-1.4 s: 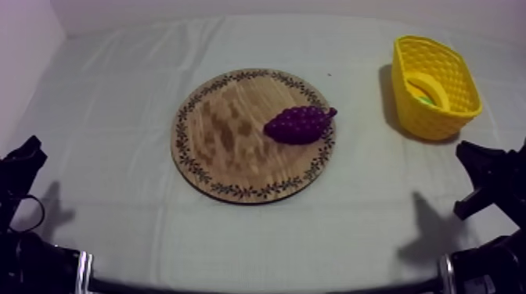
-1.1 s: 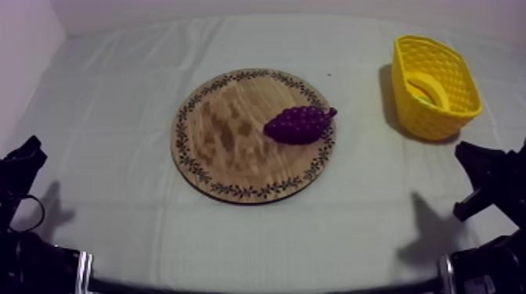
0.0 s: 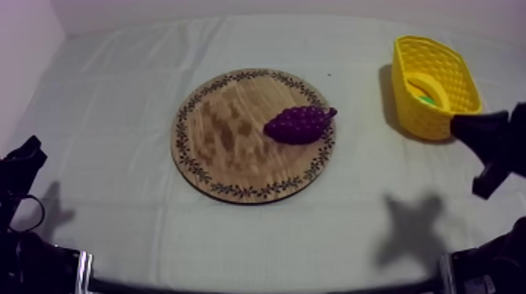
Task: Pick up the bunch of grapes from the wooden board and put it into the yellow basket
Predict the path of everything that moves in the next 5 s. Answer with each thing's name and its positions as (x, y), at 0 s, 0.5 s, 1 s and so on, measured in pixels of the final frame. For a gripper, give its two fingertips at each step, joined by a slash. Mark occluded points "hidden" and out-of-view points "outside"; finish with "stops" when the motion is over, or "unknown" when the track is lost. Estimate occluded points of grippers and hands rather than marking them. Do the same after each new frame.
purple bunch of grapes: (299, 125) (299, 125) (299, 125) (299, 125) (299, 125) (299, 125) (299, 125) (299, 125) (299, 125) (299, 124) (299, 75)
robot's right gripper: (459, 125)/(459, 125) (429, 36)/(429, 36) (364, 2)/(364, 2) (349, 1)/(349, 1) (343, 13)/(343, 7) (337, 51)/(331, 8) (311, 89)/(309, 40) (301, 119)/(302, 75) (301, 136)/(303, 95) (305, 139)/(308, 109) (306, 105)/(311, 75)

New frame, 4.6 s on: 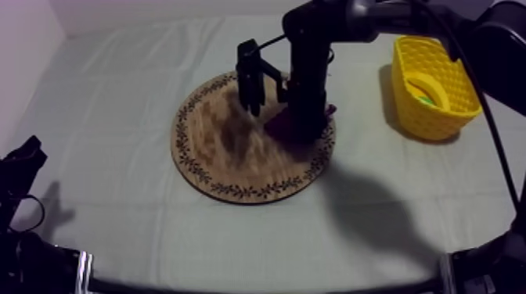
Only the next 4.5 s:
purple bunch of grapes: (298, 123) (299, 62) (341, 2) (425, 17) (459, 57) (441, 78) (426, 94) stops
robot's right gripper: (305, 138)/(308, 109) (307, 87)/(312, 56) (339, 13)/outside (421, 28)/(442, 13) (453, 67)/(476, 58) (432, 85)/(456, 77) (442, 75)/(463, 68) (482, 58)/(485, 57) (475, 97)/(476, 97) (459, 155)/(460, 154)

